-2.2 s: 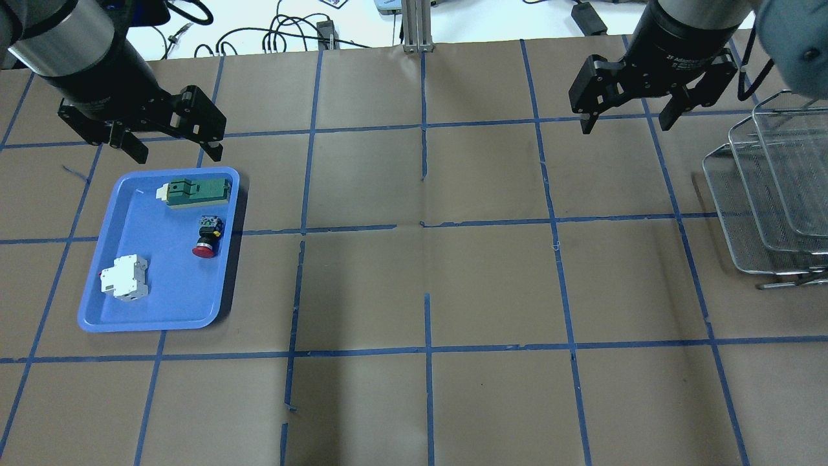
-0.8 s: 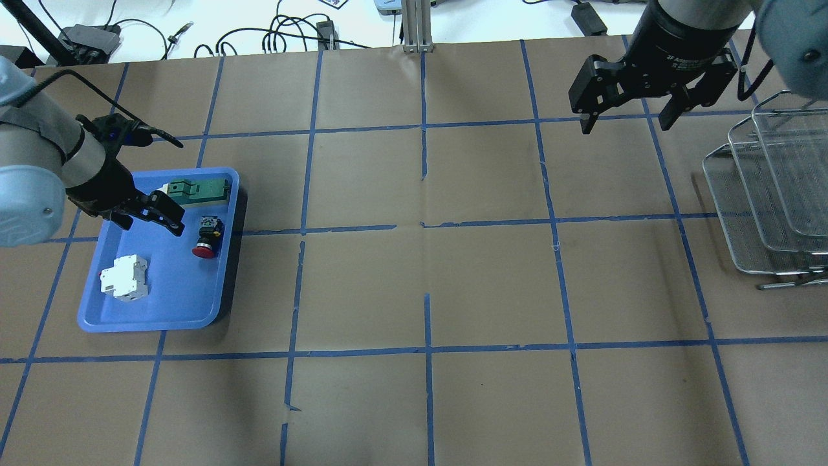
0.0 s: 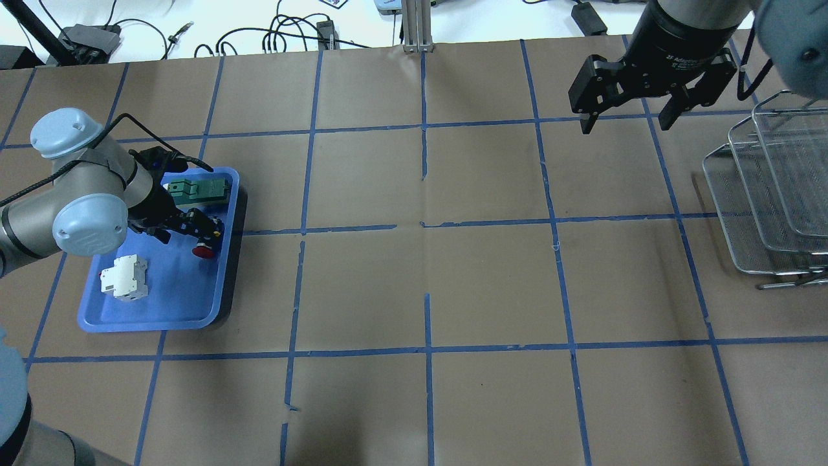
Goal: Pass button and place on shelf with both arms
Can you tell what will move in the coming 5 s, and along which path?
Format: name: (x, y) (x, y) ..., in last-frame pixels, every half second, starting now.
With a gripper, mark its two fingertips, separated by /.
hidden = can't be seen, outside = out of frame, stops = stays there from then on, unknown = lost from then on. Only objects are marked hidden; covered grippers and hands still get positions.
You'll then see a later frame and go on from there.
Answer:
red push button: (207, 237) (207, 237) (203, 236) (214, 227) (280, 203) (419, 191) (446, 165) (447, 159) (448, 163) (450, 165) (452, 168)
robot's left gripper: (170, 241)/(210, 243) (177, 248)/(216, 250) (188, 250)/(209, 251) (194, 243)/(210, 243) (281, 221)/(297, 215) (425, 218)/(439, 204) (465, 187)/(466, 166) (455, 179)/(453, 160) (458, 190)/(458, 172) stops
robot's right gripper: (588, 128)/(661, 124) (588, 128)/(661, 124) (588, 128)/(661, 124) (588, 128)/(661, 124) (588, 128)/(661, 124) (588, 127)/(661, 122) (577, 119)/(647, 118) (498, 96)/(556, 117) (455, 90)/(509, 125) (430, 130)/(485, 156) (435, 141)/(475, 159)

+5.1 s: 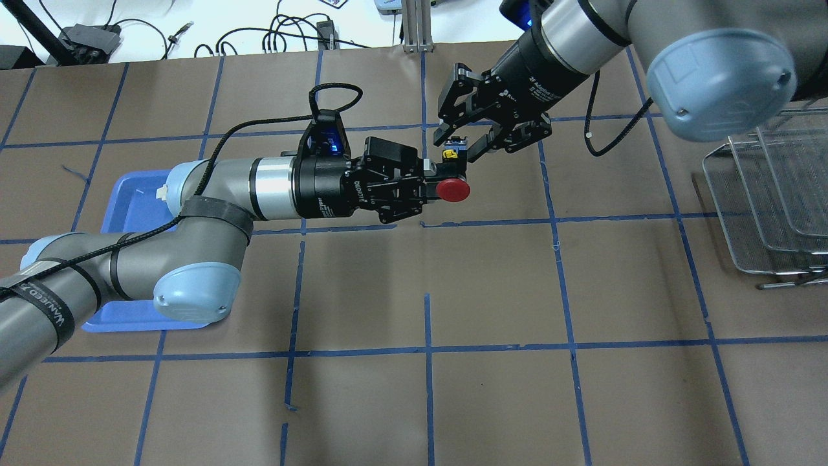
red push button: (453, 168) (452, 168) (454, 166) (478, 153) (503, 140) (654, 131) (823, 127) hidden hidden hidden (815, 148)
robot's left gripper: (460, 190)/(460, 173) (459, 189)/(459, 172) (459, 186)/(459, 170) (456, 190)/(456, 161) (428, 195)/(432, 150) (331, 183)/(353, 148) (234, 168)/(284, 148) (180, 149)/(248, 147) (174, 148)/(243, 145) (164, 152)/(230, 142) (158, 154)/(224, 144)
robot's right gripper: (435, 141)/(473, 159) (434, 148)/(463, 161) (435, 148)/(463, 160) (441, 142)/(469, 154) (459, 124)/(487, 138) (609, 100)/(641, 103) (826, 108)/outside outside outside outside outside

